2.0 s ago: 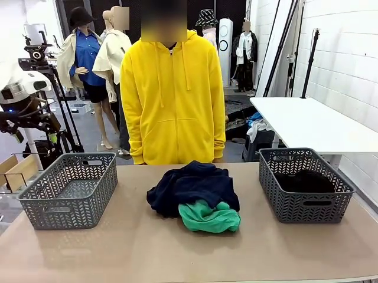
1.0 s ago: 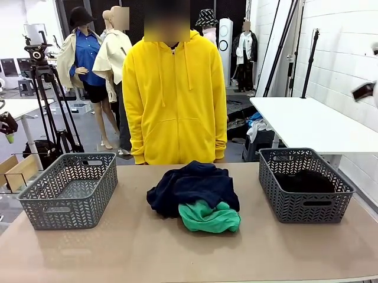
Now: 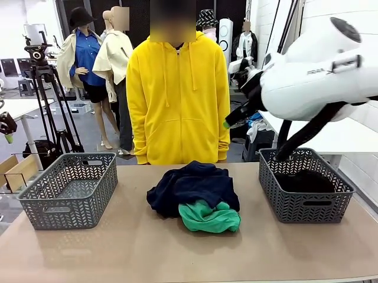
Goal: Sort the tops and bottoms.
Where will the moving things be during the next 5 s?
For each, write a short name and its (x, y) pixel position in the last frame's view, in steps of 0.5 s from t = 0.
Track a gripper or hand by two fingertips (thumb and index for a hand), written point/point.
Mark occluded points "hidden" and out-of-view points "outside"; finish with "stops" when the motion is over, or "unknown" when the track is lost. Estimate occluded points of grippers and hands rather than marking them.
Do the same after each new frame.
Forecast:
large navy garment: (200, 186) (200, 186) (200, 186) (200, 186) (200, 186) (200, 185) (201, 185) (201, 182) (206, 166) (211, 137) (209, 128)
small navy garment: (172, 195) (172, 195) (172, 195) (172, 195) (172, 195) (172, 195) (172, 195) (172, 194) (177, 182) (187, 155) (185, 151)
green garment: (209, 213) (209, 213) (209, 213) (209, 213) (209, 213) (209, 213) (209, 213) (209, 212) (210, 208) (209, 202) (208, 201)
robot's right gripper: (244, 117)/(226, 127) (231, 148)/(217, 161) (221, 153)/(208, 168) (218, 155)/(205, 170) (213, 164)/(199, 178) (209, 169)/(196, 181) (208, 172)/(203, 177) (205, 170)/(204, 171) (214, 131)/(213, 132) (218, 73)/(217, 74) (209, 72)/(208, 74)

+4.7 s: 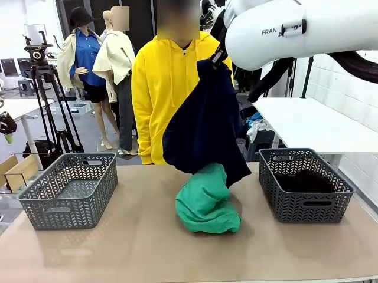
large navy garment: (211, 127) (208, 129) (204, 128) (195, 119) (195, 149) (197, 160) (197, 178) (197, 190) stops
small navy garment: (187, 147) (183, 153) (179, 156) (172, 153) (173, 182) (173, 191) (171, 191) stops
green garment: (208, 201) (208, 202) (208, 202) (208, 203) (209, 206) (210, 208) stops
hand on the right: outside outside outside outside (285, 125)/(298, 122) (281, 128)/(294, 130) (275, 127)/(289, 129) (262, 138)/(274, 140) (246, 156)/(255, 159) outside outside
robot's right gripper: (216, 65)/(215, 66) (206, 72)/(205, 73) (202, 66)/(200, 67) (189, 46)/(187, 47) (188, 86)/(187, 87) (194, 89)/(189, 95) (193, 92)/(193, 92) (201, 129)/(200, 130) (195, 156)/(189, 164) (196, 178)/(188, 188) (196, 176)/(188, 187)

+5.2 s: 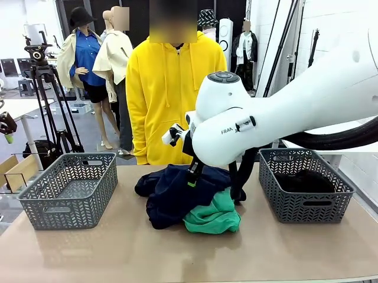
large navy garment: (197, 190) (197, 190) (197, 190) (197, 189) (197, 186) (198, 173) (206, 135) (215, 97) (217, 90) stops
green garment: (211, 210) (211, 210) (211, 210) (211, 210) (211, 210) (210, 209) (209, 206) stops
hand on the right: outside outside outside outside outside outside outside outside outside (283, 121)/(295, 119) (280, 128)/(292, 128)
robot's right gripper: (198, 172)/(191, 184) (202, 166)/(190, 184) (199, 171)/(187, 188) (194, 174)/(188, 183) (192, 171)/(191, 171) (202, 137)/(202, 137) (205, 69)/(205, 69) (216, 18)/(216, 18) (219, 1)/(219, 1) stops

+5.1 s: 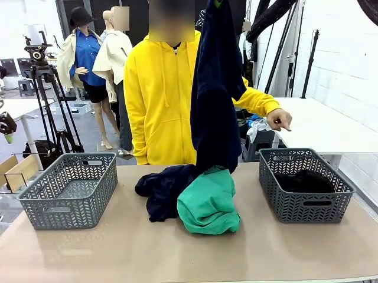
large navy garment: (216, 90) (216, 90) (216, 89) (226, 82) (277, 64) (322, 90) (309, 129) (299, 159) (299, 168) stops
hand on the left: outside (144, 173)/(140, 179) (145, 173)/(141, 179) (150, 173)/(146, 179) stops
robot's right gripper: (218, 4)/(218, 4) (218, 4)/(218, 4) (218, 4)/(218, 4) outside outside outside (331, 58)/(330, 59) (307, 125)/(306, 125) (314, 155)/(314, 155) (325, 151)/(313, 156) (339, 142)/(314, 151)

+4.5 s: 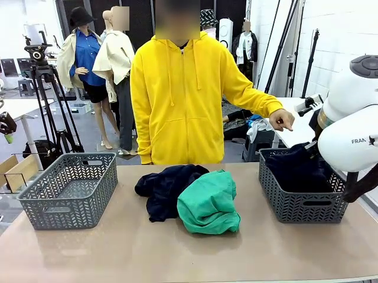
hand on the right: (282, 130)/(292, 131) (281, 131)/(292, 131) (281, 131)/(292, 131) (273, 136)/(284, 137) (260, 144)/(269, 146) (239, 155)/(246, 159) (217, 166)/(220, 173) (219, 166)/(221, 173) (220, 168)/(222, 174) stops
robot's left gripper: (10, 142)/outside (10, 142)/outside (10, 142)/outside (10, 142)/outside (10, 142)/outside (10, 142)/outside (20, 137)/outside (105, 114)/(80, 112) (135, 138)/(114, 135) (143, 141)/(123, 138) (173, 160)/(158, 155)
robot's right gripper: (325, 151)/(313, 156) (339, 142)/(314, 151) (343, 125)/(317, 129) (354, 117)/(327, 120) (349, 119)/(322, 121) outside/(369, 132) outside outside stops

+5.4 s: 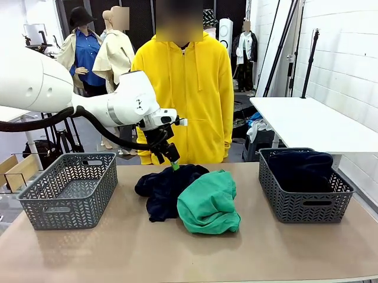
small navy garment: (169, 190) (169, 191) (169, 191) (169, 192) (170, 190) (165, 167) (170, 132) (180, 120) stops
hand on the right: (221, 169)/(223, 175) (221, 169)/(223, 175) (222, 169)/(224, 175) (222, 169)/(224, 175) (222, 169)/(224, 175) (222, 169)/(224, 175) (222, 169)/(224, 175) (227, 166)/(232, 171) (249, 152)/(258, 154) (285, 125)/(296, 127) (279, 126)/(289, 130)
robot's left gripper: (175, 169)/(162, 163) (177, 178)/(165, 172) (176, 183)/(168, 178) (172, 182)/(170, 181) (172, 175)/(172, 174) (164, 126)/(163, 125) (166, 74)/(166, 74) (176, 61)/(175, 61) (176, 65)/(175, 64) stops

